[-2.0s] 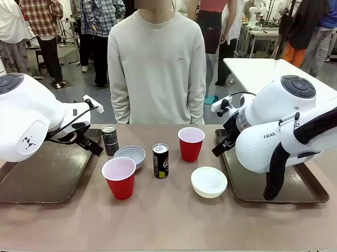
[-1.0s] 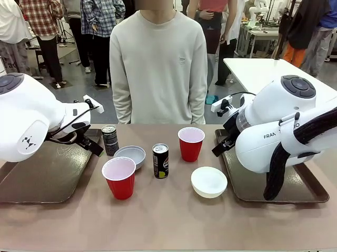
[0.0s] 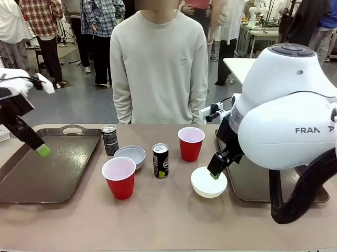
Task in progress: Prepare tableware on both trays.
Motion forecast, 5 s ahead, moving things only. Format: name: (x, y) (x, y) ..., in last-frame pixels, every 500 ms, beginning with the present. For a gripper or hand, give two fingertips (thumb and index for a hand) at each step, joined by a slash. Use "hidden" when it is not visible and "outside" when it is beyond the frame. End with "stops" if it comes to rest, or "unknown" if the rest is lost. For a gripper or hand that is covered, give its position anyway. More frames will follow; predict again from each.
red plastic cup: (191, 144) (191, 144) (191, 144) (191, 144) (191, 144) (191, 144) (191, 144) (191, 144) (191, 144) (211, 135) (232, 127)
hand on the right: outside outside outside outside outside outside outside outside (186, 138)/(201, 150) (205, 129)/(223, 138) (223, 120)/(245, 127)
robot's left gripper: (47, 154)/(33, 141) (48, 156)/(33, 142) (49, 173)/(31, 165) (39, 143)/(21, 150) outside outside outside outside outside (1, 126)/outside (70, 139)/(41, 137)
robot's right gripper: (233, 160)/(213, 174) (234, 160)/(213, 174) (250, 156)/(225, 162) (258, 150)/(241, 140) (318, 168)/(319, 146) (327, 189)/(325, 168) stops

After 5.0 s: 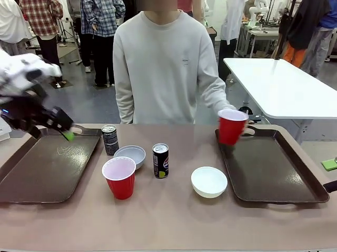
red plastic cup: (232, 127) (262, 136) (267, 138) stops
light grey bowl: (130, 158) (130, 158) (130, 158) (130, 158) (130, 158) (130, 158) (130, 155) (131, 151) (104, 150) (70, 149) (50, 148)
black soda can: (111, 140) (111, 140) (111, 140) (111, 140) (111, 140) (111, 140) (111, 140) (111, 140) (106, 136) (101, 130) (77, 134)
hand on the left: outside outside outside outside outside outside outside (132, 107)/(132, 112) (122, 113)/(115, 119) (109, 119)/(95, 127) (84, 128)/(66, 132)
hand on the right: (223, 120)/(245, 127) (249, 133)/(269, 133) (252, 122)/(271, 117) outside outside outside outside outside outside outside outside
robot's left gripper: (70, 139)/(41, 137) (101, 152)/(73, 147) (102, 152)/(74, 147) (127, 141)/(101, 141) (123, 147)/(101, 149) (127, 159)/(109, 161) (122, 160)/(118, 160) (120, 156)/(118, 156) (99, 134)/(98, 135) (60, 141)/(59, 141) (20, 146)/(19, 146)

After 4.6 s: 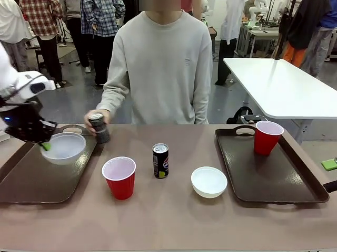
light grey bowl: (63, 149) (46, 147) (36, 146) (40, 147) (45, 151) (43, 160) (42, 168) stops
black soda can: (100, 129) (71, 136) (54, 140) stops
hand on the left: (106, 121)/(91, 129) (78, 130)/(60, 132) (61, 124)/(48, 124) (61, 108)/(58, 109) outside outside outside outside outside outside outside
hand on the right: outside outside outside outside outside outside outside outside (183, 111)/(186, 114) (175, 123)/(179, 128) (165, 138)/(170, 146)
robot's left gripper: (52, 146)/(50, 146) (18, 146)/(17, 146) (19, 146)/(17, 146) (24, 143)/(22, 144) (27, 156)/(26, 156) (27, 165)/(26, 165) (33, 167)/(19, 166) (26, 159)/outside (19, 150)/outside outside outside
robot's right gripper: (326, 188)/(324, 167) (326, 188)/(324, 167) (326, 188)/(324, 167) (327, 188)/(324, 167) (327, 188)/(324, 167) (327, 188)/(324, 167) (327, 188)/(324, 167) (327, 188)/(324, 167) (327, 189)/(324, 167) outside/(319, 160) (291, 166)/(259, 154)

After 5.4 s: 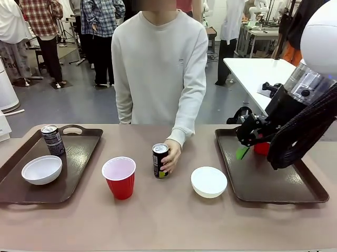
black soda can: (161, 161) (159, 122) (158, 67) (178, 70) (222, 118) (242, 142) (244, 146) (244, 145) (244, 145) (244, 145) hidden
hand on the right: (157, 150)/(162, 161) (161, 115)/(156, 126) (168, 64)/(148, 69) (182, 69)/(171, 72) (216, 117)/(224, 118) (233, 143)/(250, 142) outside outside outside outside outside
robot's right gripper: (273, 167)/(240, 157) (280, 169)/(246, 160) (286, 170)/(254, 168) (282, 161)/(251, 161) (281, 161)/(250, 161) (332, 181)/(293, 183) outside/(307, 192) (287, 170)/(252, 168) (262, 167)/(230, 166) (248, 165)/(218, 164) (230, 170)/(204, 168)

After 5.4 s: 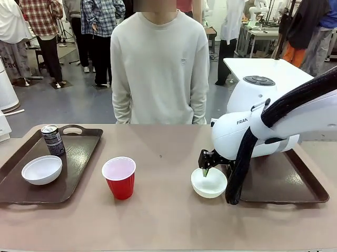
red plastic cup: (120, 177) (120, 177) (120, 177) (120, 177) (127, 141) (135, 104) (107, 110) (78, 135) (74, 138) stops
white bowl: (209, 182) (207, 183) (202, 176) (231, 173) (244, 169) (257, 166) (266, 163) (263, 166) (261, 171) stops
hand on the left: outside (135, 108)/(137, 115) (132, 149)/(107, 160) (136, 172)/(101, 182) (135, 138)/(117, 149) (134, 104)/(134, 116) (114, 109)/(101, 117) (92, 133)/(69, 135) (80, 116)/(74, 115) outside outside
robot's right gripper: (225, 176)/(206, 175) (219, 179)/(212, 179) (218, 177)/(216, 176) (249, 171)/(248, 171) (285, 159)/(283, 159) (288, 161)/(286, 161) (281, 162)/(280, 162) (278, 163)/(277, 163) (276, 168)/(269, 170) (289, 167)/(269, 170) (304, 160)/(281, 162)

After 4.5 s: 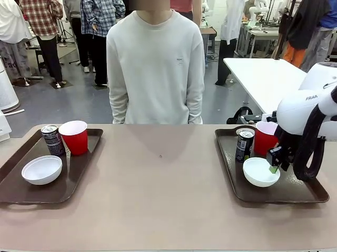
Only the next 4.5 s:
robot's right gripper: (289, 167)/(269, 170) (304, 160)/(281, 162) (312, 155)/(286, 158) (311, 156)/(285, 159) (311, 156)/(285, 159) (303, 174)/(277, 165) (269, 143)/(259, 113) (247, 144)/(240, 119) (263, 154)/(260, 135) (330, 168)/outside

